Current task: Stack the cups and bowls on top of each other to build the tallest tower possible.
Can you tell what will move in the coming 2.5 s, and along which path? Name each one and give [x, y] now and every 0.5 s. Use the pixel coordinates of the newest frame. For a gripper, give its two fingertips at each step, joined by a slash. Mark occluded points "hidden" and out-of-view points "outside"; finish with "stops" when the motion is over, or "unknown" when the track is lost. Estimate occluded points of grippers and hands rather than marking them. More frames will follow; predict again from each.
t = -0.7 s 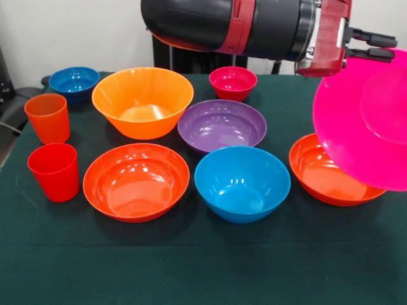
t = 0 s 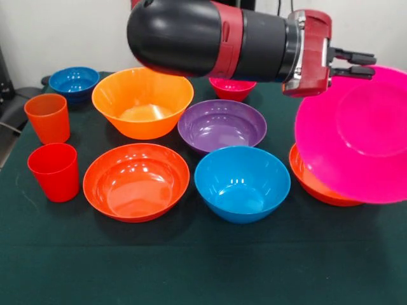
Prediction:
large pink bowl: [375, 135] [355, 161] [348, 175] [354, 172] [356, 168] [322, 175]
gripper: [379, 59]/[379, 59] [356, 85]/[356, 85] [350, 105]/[350, 105] [356, 101]/[356, 101] [364, 95]/[364, 95] [337, 102]/[337, 102]

